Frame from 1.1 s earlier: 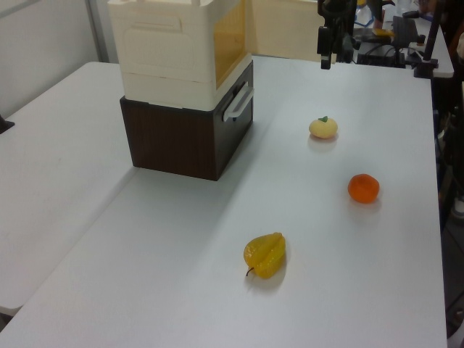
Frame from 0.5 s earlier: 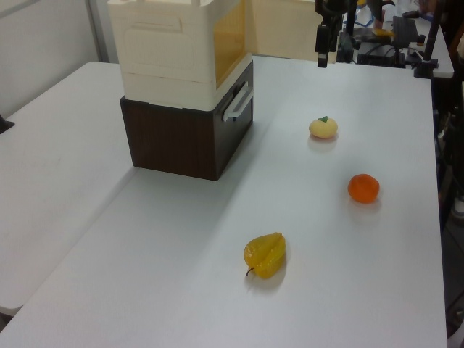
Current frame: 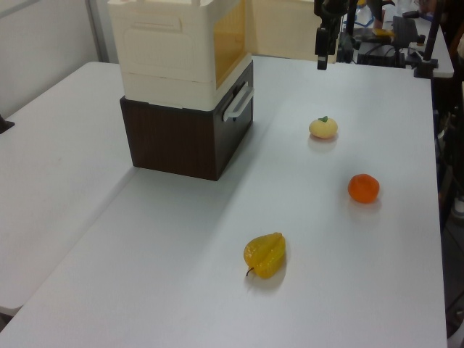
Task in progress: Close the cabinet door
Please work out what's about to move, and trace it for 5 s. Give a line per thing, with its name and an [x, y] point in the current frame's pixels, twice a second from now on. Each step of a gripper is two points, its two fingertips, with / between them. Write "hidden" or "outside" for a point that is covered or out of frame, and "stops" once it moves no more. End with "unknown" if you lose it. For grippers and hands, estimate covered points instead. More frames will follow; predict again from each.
cream cabinet door: [297, 29] [297, 29] [297, 29] [297, 29] [297, 29] [297, 29] [294, 31] [289, 34] [273, 40] [242, 43] [232, 44]
gripper: [329, 55]/[321, 69] [326, 65]/[324, 69] [324, 65]/[324, 65] [319, 26]/[319, 26] outside outside [322, 5]/[322, 5] [311, 11]/[311, 11] [287, 27]/[287, 27] [248, 37]/[248, 37] [235, 37]/[235, 37]

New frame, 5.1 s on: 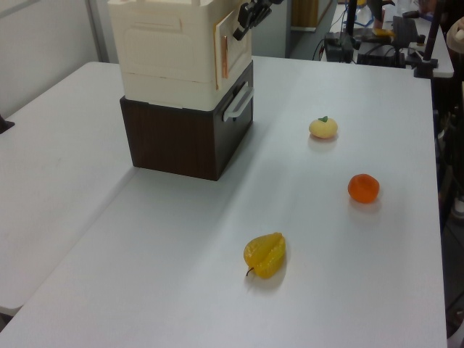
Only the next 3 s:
gripper: [235, 37]/[235, 37] [231, 32]/[231, 32] [237, 48]/[237, 48] [276, 68]/[276, 68] [313, 68]/[312, 69] [328, 66]/[327, 68] [332, 56]/[325, 70]

